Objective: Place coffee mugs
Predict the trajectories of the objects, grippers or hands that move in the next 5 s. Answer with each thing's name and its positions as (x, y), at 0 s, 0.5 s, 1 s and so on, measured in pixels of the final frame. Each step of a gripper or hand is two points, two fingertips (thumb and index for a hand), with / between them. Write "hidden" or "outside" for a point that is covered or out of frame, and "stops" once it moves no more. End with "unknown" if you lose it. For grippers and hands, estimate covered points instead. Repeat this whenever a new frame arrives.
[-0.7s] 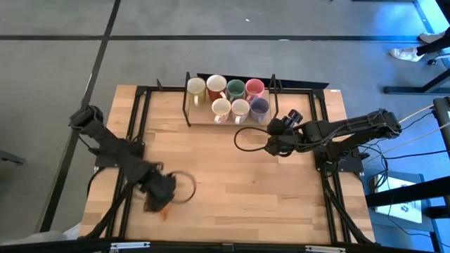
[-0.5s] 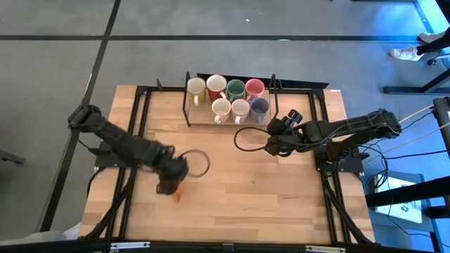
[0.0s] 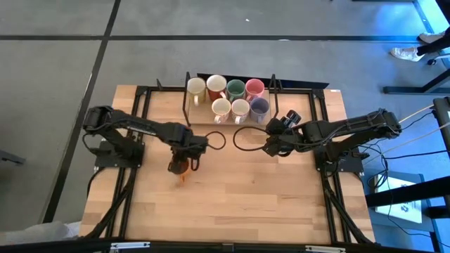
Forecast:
orange mug: (182, 169) (182, 166) (181, 166) (181, 165) (180, 163) (180, 162) (180, 162) (179, 162) (192, 147) (199, 124) (202, 113)
human hand: outside (19, 218)/(17, 225) (15, 178)/(13, 184) (27, 188)/(26, 194) (26, 210)/(23, 219) (30, 208)/(27, 216) (23, 234)/(20, 240) outside outside outside outside
robot's left gripper: (183, 157)/(183, 158) (183, 152)/(182, 157) (175, 147)/(179, 152) (169, 176)/(175, 179) (179, 174)/(185, 177) (168, 168)/(174, 171) (174, 173)/(180, 176) (177, 174)/(182, 176) (185, 159)/(187, 160) (194, 130)/(196, 131) (198, 123)/(199, 124)

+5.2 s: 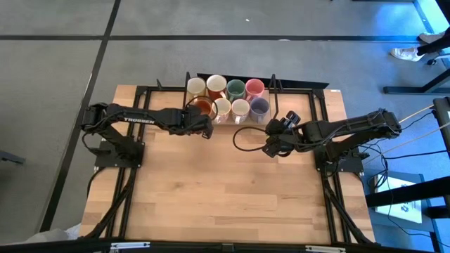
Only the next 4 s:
robot's left gripper: (197, 123)/(199, 124) (196, 124)/(198, 125) (196, 122)/(200, 123) (195, 123)/(199, 125) (200, 122)/(201, 125) (197, 128)/(197, 128) (185, 132)/(185, 132) (181, 141)/(181, 142) (178, 142)/(178, 142)
robot's right gripper: (266, 133)/(272, 124) (265, 132)/(271, 124) (264, 133)/(271, 124) (264, 133)/(271, 124) (258, 135)/(264, 126) (260, 128)/(260, 127) (271, 121)/(271, 119) (270, 134)/(270, 132) (274, 138)/(274, 137)

